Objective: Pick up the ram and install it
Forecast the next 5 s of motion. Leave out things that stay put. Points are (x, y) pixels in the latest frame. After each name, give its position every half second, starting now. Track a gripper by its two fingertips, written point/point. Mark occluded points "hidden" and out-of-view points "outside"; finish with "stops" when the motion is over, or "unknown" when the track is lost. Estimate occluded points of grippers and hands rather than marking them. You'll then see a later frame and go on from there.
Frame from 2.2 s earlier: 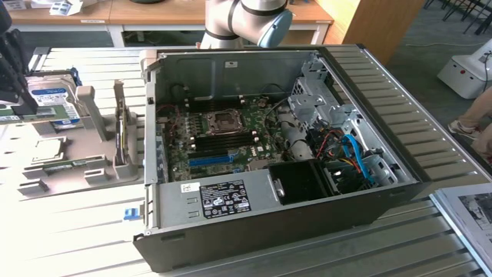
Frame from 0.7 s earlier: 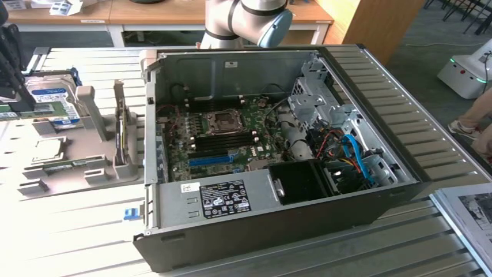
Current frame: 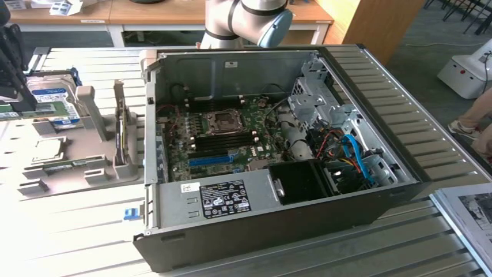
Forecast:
green RAM stick: (11, 112) (16, 111) (21, 111) (27, 110) (33, 110) (39, 110) (46, 110) (53, 109) (59, 109) (66, 108) (72, 107)
black robot gripper: (25, 112)/(27, 108) (30, 111)/(32, 107) (36, 111)/(37, 107) (43, 110)/(44, 106) (49, 110)/(51, 106) (56, 109)/(58, 105) (63, 109)/(64, 105) (69, 108)/(71, 104) (76, 107)/(78, 104) (83, 107)/(84, 103) (89, 106)/(91, 102)

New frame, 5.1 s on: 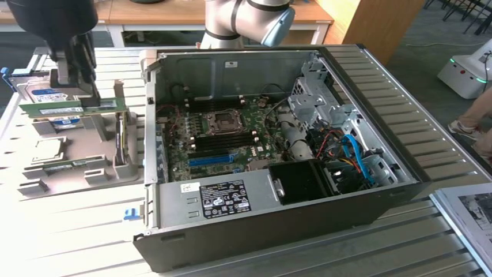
green RAM stick: (74, 107) (81, 106) (87, 106) (95, 106) (102, 105) (109, 105) (116, 104) (122, 104) (128, 104) (135, 103) (142, 103)
black robot gripper: (91, 106)/(92, 102) (98, 106)/(99, 102) (105, 105)/(107, 101) (112, 105)/(113, 101) (119, 104)/(120, 101) (126, 104)/(127, 100) (133, 104)/(134, 100) (140, 103)/(141, 99) (146, 103)/(147, 99) (153, 102)/(154, 99) (160, 102)/(160, 98)

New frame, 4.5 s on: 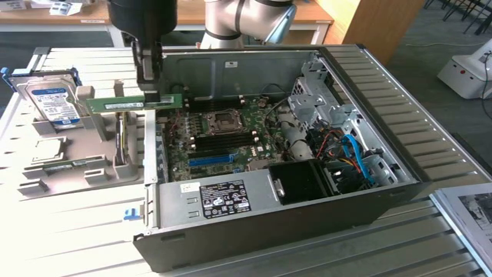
green RAM stick: (135, 103) (142, 103) (149, 102) (156, 102) (163, 101) (170, 100) (176, 100) (183, 99) (190, 99) (196, 99) (200, 98)
black robot gripper: (153, 102)/(154, 99) (160, 102)/(160, 98) (166, 101)/(167, 97) (173, 101)/(174, 97) (180, 100)/(181, 96) (187, 100)/(188, 96) (194, 99)/(194, 95) (200, 99)/(201, 95) (207, 98)/(207, 95) (213, 98)/(213, 94) (217, 98)/(217, 94)

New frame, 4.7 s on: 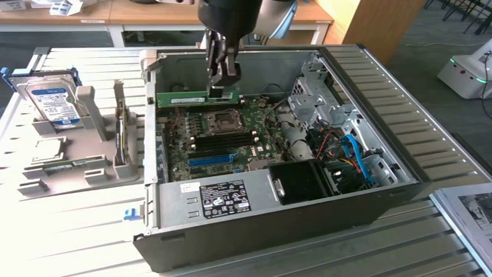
green RAM stick: (198, 99) (201, 98) (203, 98) (206, 98) (208, 99) (209, 99) (211, 99) (216, 99) (220, 99) (225, 99) (229, 98)
black robot gripper: (215, 98)/(215, 94) (218, 97)/(218, 94) (220, 97)/(220, 93) (223, 97)/(223, 93) (224, 97)/(224, 93) (226, 97)/(226, 93) (229, 97)/(229, 93) (233, 97)/(233, 93) (237, 96)/(237, 93) (242, 96)/(242, 92) (245, 96)/(245, 92)

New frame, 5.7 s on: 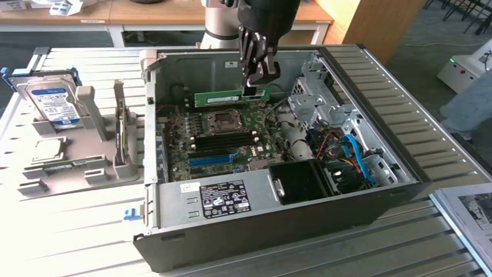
green RAM stick: (232, 98) (232, 97) (231, 96) (231, 93) (230, 91) (230, 89) (229, 88) (229, 88) (229, 89) stops
black robot gripper: (249, 95)/(249, 92) (249, 95)/(249, 91) (248, 93)/(248, 89) (248, 91)/(248, 87) (247, 89)/(247, 85) (246, 87)/(246, 83) (244, 85)/(244, 81) (244, 85)/(244, 81) (244, 86)/(244, 82) (244, 88)/(244, 85) (244, 91)/(244, 87)

